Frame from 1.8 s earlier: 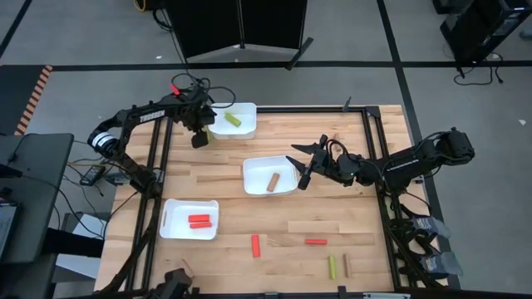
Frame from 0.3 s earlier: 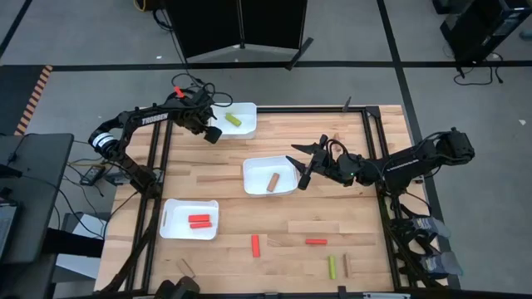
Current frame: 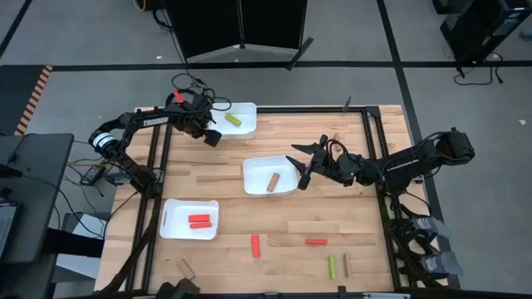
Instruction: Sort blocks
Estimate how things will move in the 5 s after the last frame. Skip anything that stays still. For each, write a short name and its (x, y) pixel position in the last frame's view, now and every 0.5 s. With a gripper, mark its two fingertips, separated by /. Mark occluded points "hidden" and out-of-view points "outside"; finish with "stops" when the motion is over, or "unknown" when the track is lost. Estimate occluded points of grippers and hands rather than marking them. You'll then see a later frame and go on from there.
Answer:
green block: hidden hidden hidden hidden hidden (206, 131) (211, 119) hidden hidden hidden (232, 133)
robot's left gripper: (202, 135)/(212, 140) (201, 135)/(212, 141) (201, 136)/(211, 141) (204, 134)/(211, 138) (204, 137)/(207, 139) (198, 142)/(200, 143) (198, 125)/(200, 127) (229, 116)/(231, 118) (224, 106)/(235, 116) (207, 124)/(216, 133) (213, 147)/(218, 157)
robot's right gripper: (286, 156)/(291, 145) (286, 156)/(291, 145) (286, 156)/(291, 145) (286, 156)/(291, 145) (286, 156)/(291, 145) (286, 156)/(291, 145) (286, 155)/(292, 145) (286, 154)/(292, 144) (288, 153)/(294, 144) (313, 139)/(323, 135) (329, 142)/(343, 139)

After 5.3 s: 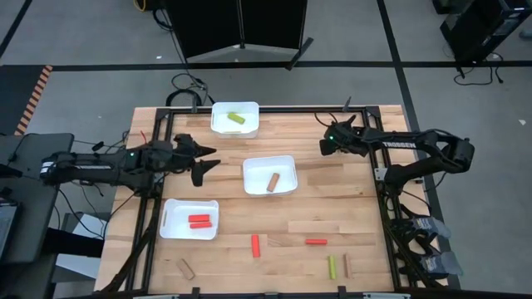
brown block: hidden hidden hidden (291, 141) (268, 164) (258, 173) stops
robot's left gripper: (217, 151)/(221, 161) (217, 151)/(221, 161) (218, 150)/(222, 161) (219, 151)/(223, 162) (228, 156)/(232, 167) (232, 177)/(232, 190) (249, 205)/(243, 219) (258, 219)/(249, 229) (262, 237)/(251, 244) (261, 238)/(251, 244) (259, 236)/(255, 239)
robot's right gripper: (330, 144)/(344, 142) (336, 147)/(346, 146) (336, 146)/(339, 146) (292, 146)/(293, 143) (272, 176)/(276, 164) (277, 160)/(281, 143) (285, 155)/(289, 139) (297, 158)/(300, 141) (296, 167)/(298, 149) stops

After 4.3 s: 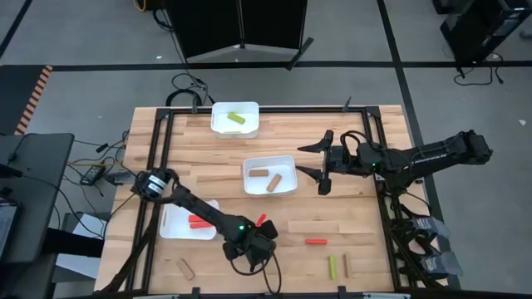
red block: (316, 242) (316, 242) (316, 242) (316, 242) hidden hidden hidden hidden (280, 229) (235, 213) (199, 220)
robot's left gripper: (262, 240)/(250, 246) (258, 239)/(254, 242) (264, 230)/(260, 234) (216, 202)/(216, 207) (192, 210)/(194, 221) (214, 195)/(218, 218) (212, 191)/(217, 214) (208, 197)/(214, 220) (202, 230)/(200, 252) (198, 228)/(193, 248) (193, 225)/(187, 247)
robot's right gripper: (295, 166)/(297, 149) (295, 166)/(298, 148) (296, 169)/(298, 151) (296, 172)/(297, 155) (286, 191)/(287, 173) (295, 234)/(294, 217) (311, 247)/(312, 231) (312, 244)/(313, 235) (280, 231)/(280, 228) (229, 216)/(229, 212) (191, 223)/(191, 217)

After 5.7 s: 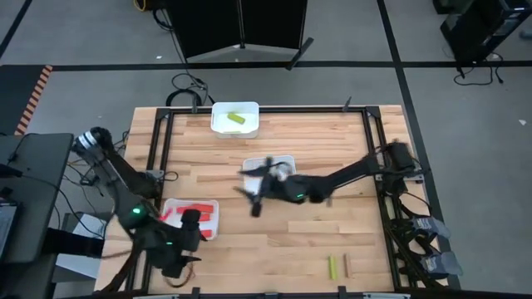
brown block: (185, 269) hidden hidden hidden hidden hidden (258, 193) hidden (263, 184) stops
robot's left gripper: (206, 242)/(200, 260) (185, 261)/(181, 278) (189, 262)/(183, 277) (189, 262)/(183, 277) (190, 263)/(185, 275) (193, 267)/(191, 273) (235, 218)/(236, 224) (273, 167)/(275, 172) (272, 162)/(278, 180) (247, 169)/(252, 187) (225, 183)/(230, 199)
robot's right gripper: (232, 188)/(236, 173) (272, 176)/(278, 162) (272, 176)/(278, 162) (272, 176)/(278, 162) (272, 176)/(278, 162) (273, 175)/(278, 162) (275, 180)/(280, 166) (300, 188)/(308, 173) (311, 182)/(320, 169) (290, 227)/(291, 213) (331, 241)/(335, 230)

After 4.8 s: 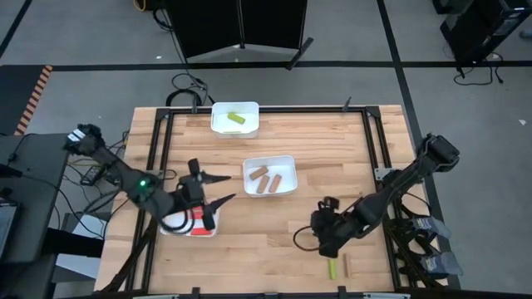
brown block: (347, 265) hidden hidden hidden hidden hidden (273, 166) (268, 174) (263, 183) (258, 190) (258, 190)
robot's left gripper: (232, 177)/(237, 194) (220, 191)/(224, 208) (207, 184)/(213, 200) (207, 184)/(212, 200) (207, 184)/(212, 200) (207, 184)/(213, 200) (207, 184)/(213, 200) (209, 182)/(215, 198) (275, 209)/(273, 223) (318, 241)/(308, 252) (332, 255)/(321, 264)
robot's right gripper: (313, 236)/(314, 223) (339, 251)/(348, 242) (339, 261)/(354, 255) (341, 262)/(356, 257) (344, 263)/(350, 260) (335, 220)/(339, 218) (271, 167)/(273, 164) (274, 174)/(284, 159) (312, 178)/(322, 162) (324, 185)/(332, 168) (326, 190)/(333, 173)

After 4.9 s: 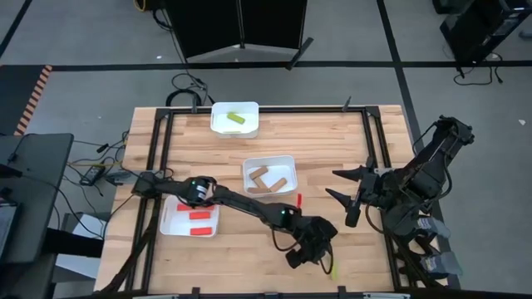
green block: (332, 267) (332, 267) (332, 267) (332, 267) (332, 267) (332, 267) (313, 247) (277, 221) (235, 220) hidden hidden
robot's left gripper: (331, 254)/(319, 263) (336, 258)/(324, 267) (332, 256)/(321, 266) (324, 242)/(319, 248) (325, 222)/(324, 224) (312, 200)/(311, 202) (293, 170)/(292, 173) (279, 166)/(278, 170) (239, 186)/(238, 189) (245, 206)/(246, 212) (235, 206)/(246, 219)
robot's right gripper: (326, 190)/(333, 173) (326, 191)/(332, 174) (327, 203)/(330, 186) (352, 252)/(350, 241) (349, 283)/(349, 283) (348, 281)/(348, 281) (339, 276)/(339, 276) (304, 230)/(304, 230) (314, 231)/(314, 231) (315, 225)/(315, 225) (313, 223)/(313, 223)

